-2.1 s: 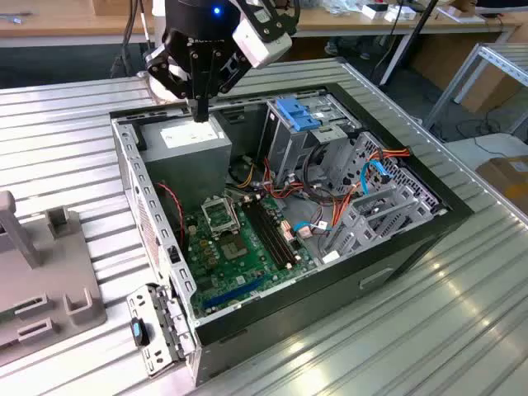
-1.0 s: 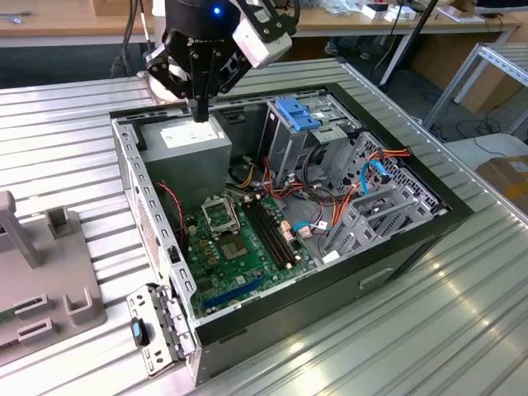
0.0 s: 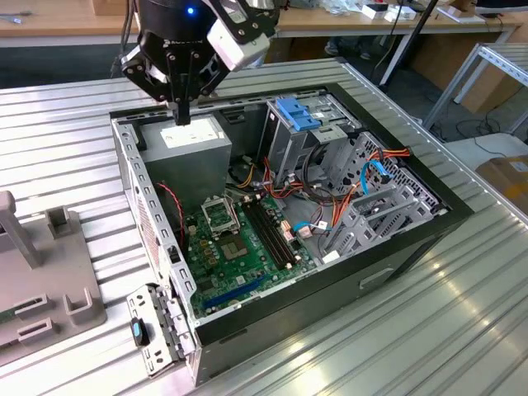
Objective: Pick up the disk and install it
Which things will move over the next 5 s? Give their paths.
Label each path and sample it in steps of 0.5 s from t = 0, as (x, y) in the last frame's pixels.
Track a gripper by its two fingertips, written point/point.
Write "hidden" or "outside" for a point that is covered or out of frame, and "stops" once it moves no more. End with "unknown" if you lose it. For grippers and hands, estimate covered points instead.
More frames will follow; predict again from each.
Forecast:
gripper: (185, 121)/(184, 122) (168, 125)/(167, 125) (156, 127)/(155, 127) (137, 130)/(137, 130) (123, 132)/(122, 133) (110, 135)/(109, 135) (95, 137)/(95, 137) (77, 141)/(77, 141) (62, 143)/(62, 143) (43, 147)/(43, 147) (27, 150)/(26, 150)

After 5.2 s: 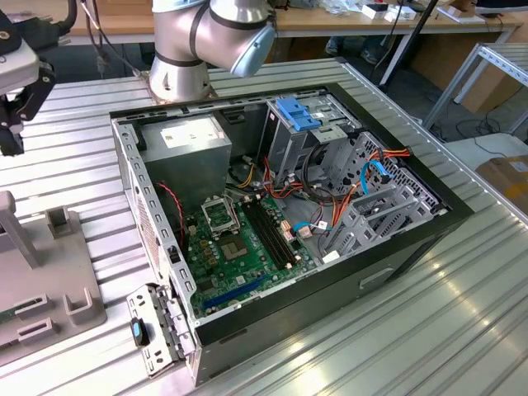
gripper: (17, 152)/(16, 152) outside outside outside outside outside outside outside outside outside outside

